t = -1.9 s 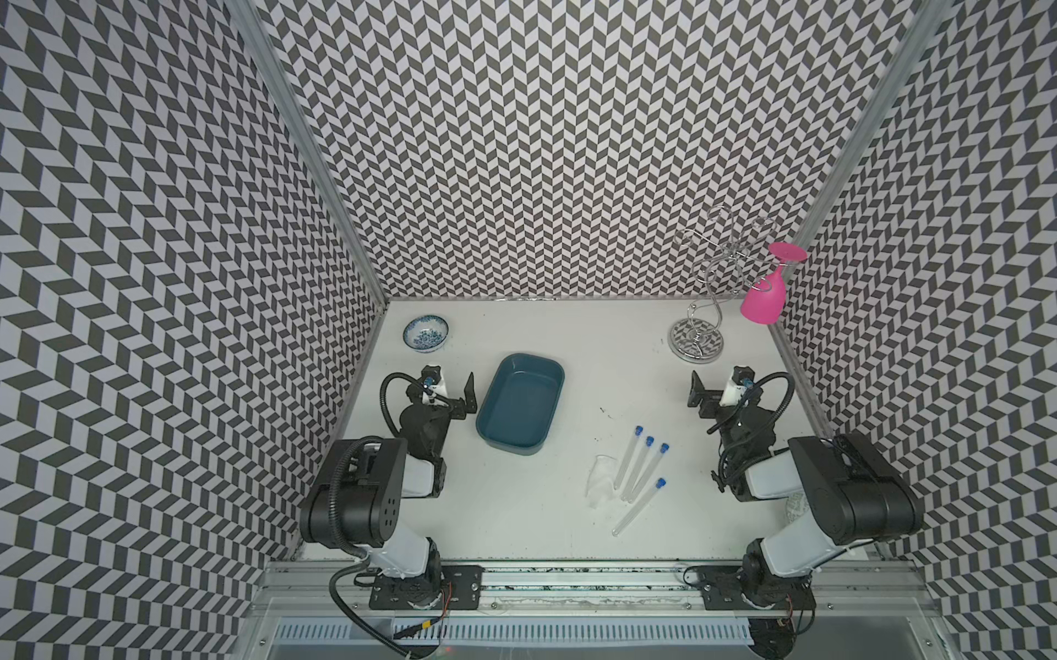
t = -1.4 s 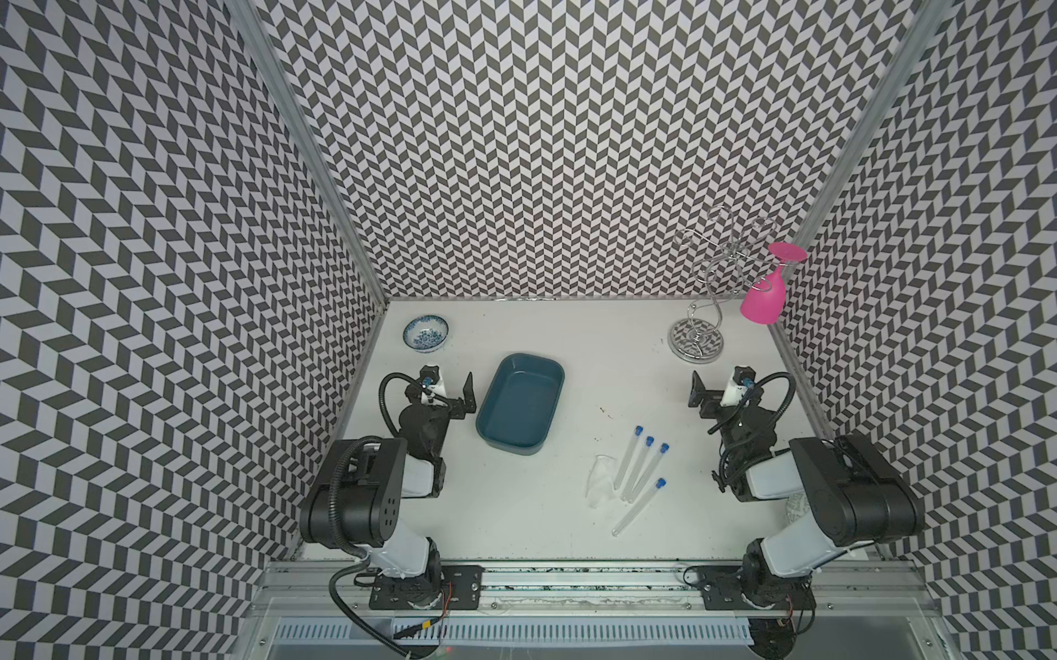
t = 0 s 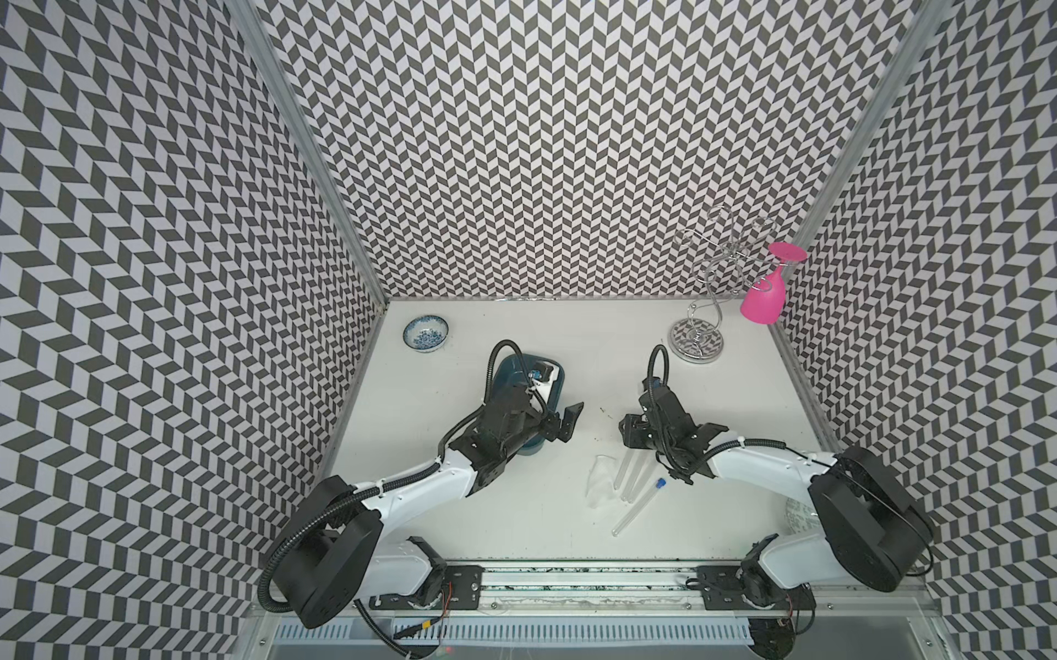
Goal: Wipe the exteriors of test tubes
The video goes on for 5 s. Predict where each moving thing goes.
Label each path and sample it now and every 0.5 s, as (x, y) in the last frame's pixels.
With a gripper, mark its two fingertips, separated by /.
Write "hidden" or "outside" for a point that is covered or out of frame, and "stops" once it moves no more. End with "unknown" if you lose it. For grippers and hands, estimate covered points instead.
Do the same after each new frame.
blue-capped test tube: (628, 457) (628, 457) (628, 457) (626, 458) (619, 457) (612, 450) (604, 441) (606, 395) (610, 378) stops
robot's left gripper: (545, 385)/(580, 403) (544, 387)/(580, 405) (543, 387)/(579, 405) (544, 387)/(579, 406) (543, 389)/(579, 409) (540, 390)/(575, 409) (541, 391)/(576, 411) (569, 404)/(590, 422) (600, 405)/(611, 418) (610, 411)/(614, 417) (616, 415)/(617, 416)
robot's right gripper: (620, 425)/(637, 427) (622, 428)/(640, 430) (621, 434)/(637, 435) (622, 437)/(637, 438) (617, 433)/(629, 434) (615, 429)/(621, 429) (597, 410)/(602, 411) (605, 359)/(609, 361) (606, 352)/(610, 354) stops

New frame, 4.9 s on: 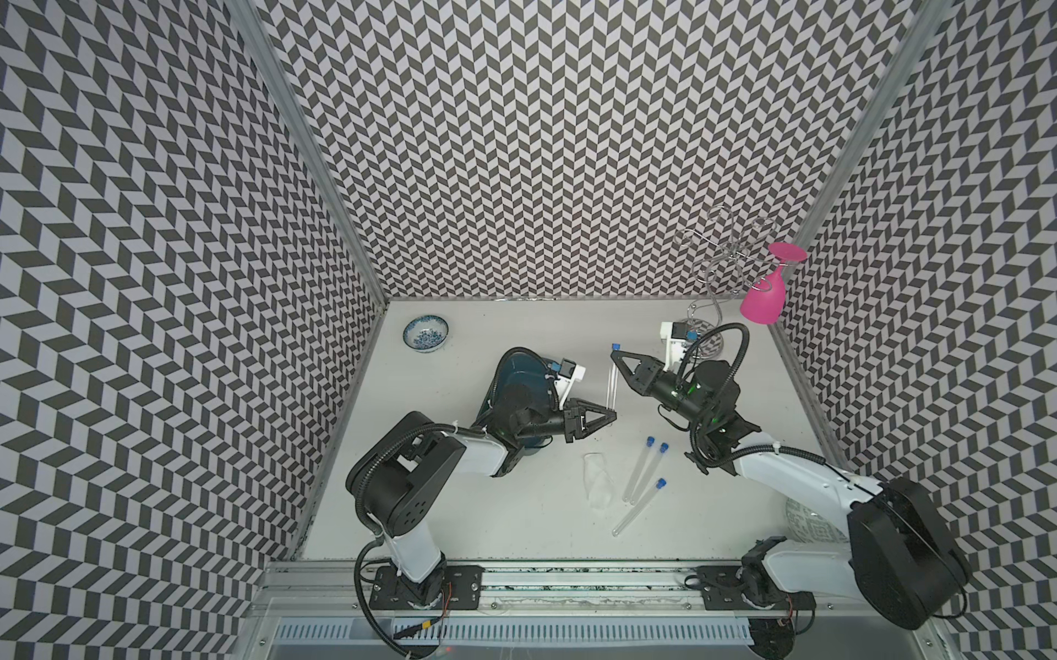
blue-capped test tube: (613, 380) (613, 380) (576, 363) (564, 369) (561, 372) (571, 377) (595, 383) (605, 382) stops
white wipe: (596, 480) (596, 480) (596, 480) (596, 480) (600, 466) (615, 405) (620, 395) (618, 383) (615, 372) (612, 370) (609, 384)
robot's left gripper: (616, 415)/(617, 417) (613, 413)/(614, 414) (580, 398)/(581, 399) (563, 401)/(565, 402) (559, 405)/(561, 406) (570, 409)/(572, 410) (591, 414)/(593, 416) (609, 421)/(611, 423) (614, 414)/(616, 415) stops
robot's right gripper: (613, 352)/(615, 353) (612, 352)/(623, 355) (614, 404)/(628, 406) (597, 458)/(610, 458) (594, 450)/(595, 450) (621, 382)/(621, 382) (622, 373)/(623, 373) (598, 337)/(599, 336) (618, 348)/(620, 348) (631, 361)/(632, 361) (635, 379)/(637, 379)

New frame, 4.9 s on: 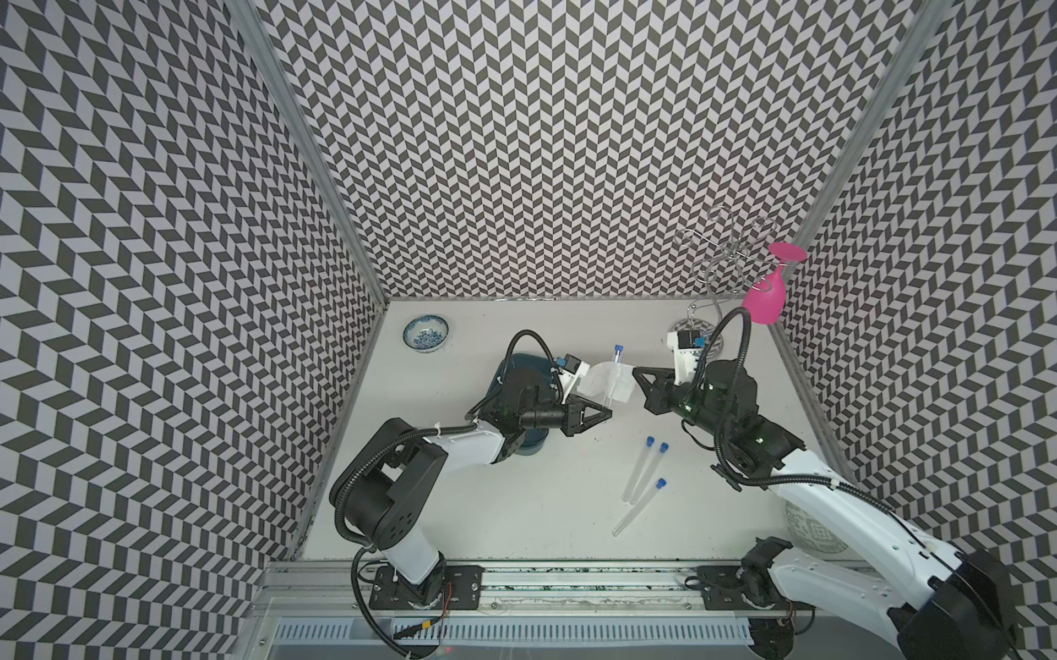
white wipe: (609, 381) (608, 392) (603, 391) (596, 389) (595, 389) (593, 385) (595, 373) (591, 384) (585, 371) (584, 378) (583, 385)
robot's right gripper: (633, 371)/(634, 371) (640, 391)/(641, 391) (634, 397)/(635, 397) (624, 382)/(641, 383) (604, 383)/(613, 383) (597, 394)/(601, 394) (592, 369)/(595, 369) (588, 379)/(591, 379) (581, 367)/(585, 367) (586, 385)/(589, 385) (581, 376)/(584, 375)

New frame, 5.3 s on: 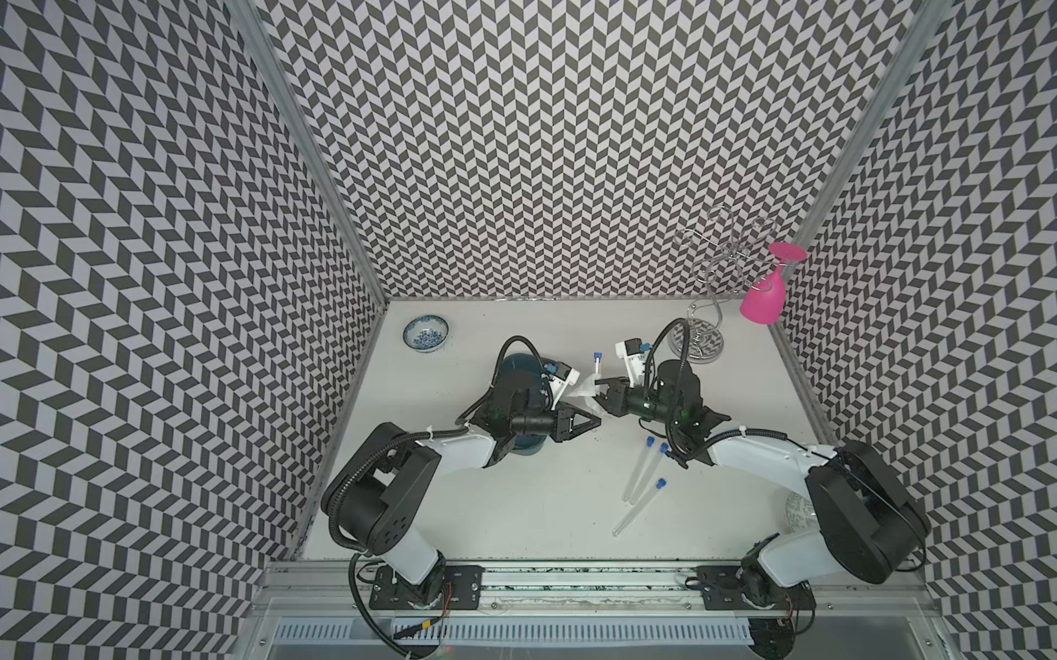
white wipe: (583, 389) (582, 382) (582, 389) (580, 381) (583, 383) (584, 380) (578, 359) (578, 354) (578, 348) (583, 382) (579, 388)
robot's right gripper: (581, 387)/(585, 386) (576, 396)/(580, 395) (572, 385)/(576, 384) (574, 389)/(577, 389) (574, 364)/(577, 363) (578, 382)/(581, 381) (574, 354)/(576, 354) (575, 392)/(578, 391) (572, 340)/(575, 340) (579, 369)/(582, 369) (572, 394)/(575, 393)

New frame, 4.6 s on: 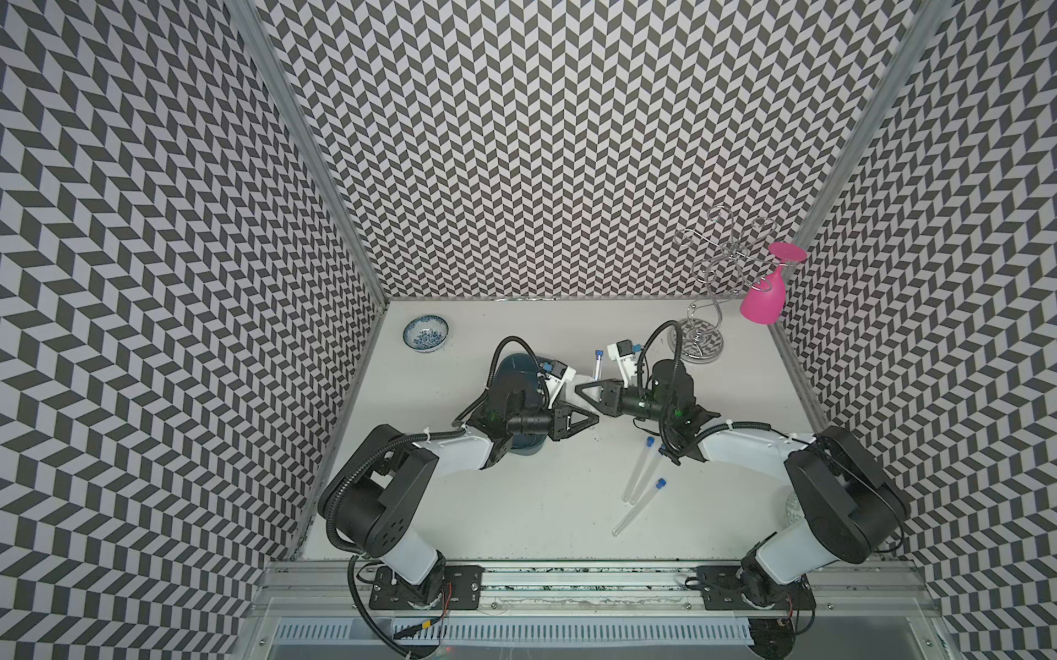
blue-capped test tube: (596, 386) (592, 377) (593, 384) (597, 395) (592, 410) (591, 414) (592, 407) (593, 399) (595, 404) (592, 408) (585, 405)
white wipe: (585, 391) (577, 387) (579, 392) (583, 399) (577, 421) (576, 424) (577, 418) stops
robot's left gripper: (596, 417)/(598, 418) (594, 411)/(595, 412) (592, 408)/(595, 410) (579, 404)/(586, 409) (584, 364)/(595, 372) (590, 382)/(601, 389) (596, 387)/(601, 390) (594, 377)/(598, 379) (588, 378)/(593, 381) (597, 385)/(600, 388) (598, 390)/(599, 391)
robot's right gripper: (575, 388)/(578, 388) (571, 384)/(574, 384) (572, 387)/(575, 386) (575, 396)/(577, 396) (571, 422)/(574, 421) (569, 422)/(572, 421) (570, 421)/(573, 420) (570, 398)/(573, 397) (576, 423)/(578, 422) (568, 411)/(571, 410) (566, 417)/(568, 416)

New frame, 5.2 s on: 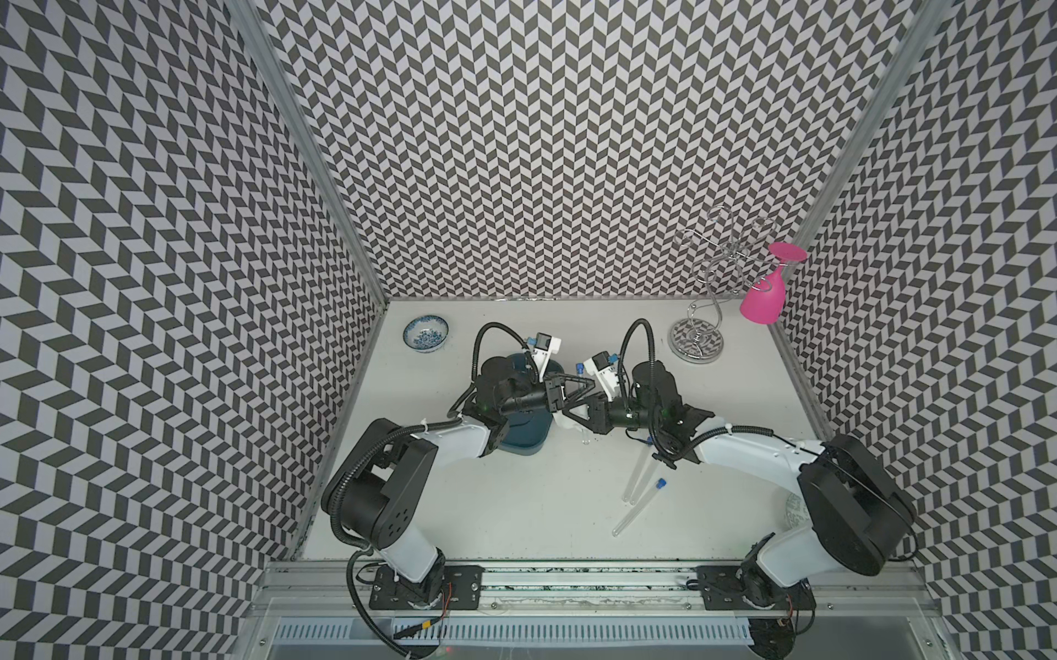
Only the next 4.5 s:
blue-capped test tube: (583, 403) (580, 405) (578, 407) (572, 399) (570, 399) (572, 402) (574, 404) (571, 398) (572, 403) (564, 393)
robot's left gripper: (594, 384)/(595, 385) (591, 389)/(593, 390) (584, 385)/(586, 385) (583, 382)/(584, 383) (579, 380)/(580, 381) (581, 384)/(583, 385) (580, 380)/(581, 381) (578, 378)/(580, 379) (580, 382)/(581, 382) (573, 371)/(575, 371)
robot's right gripper: (563, 409)/(566, 408) (565, 421)/(567, 419) (559, 411)/(562, 409) (561, 426)/(563, 424) (556, 418)/(558, 416) (558, 414)/(560, 412) (559, 423)/(561, 421) (555, 407)/(557, 405) (561, 433)/(563, 431) (548, 396)/(551, 394)

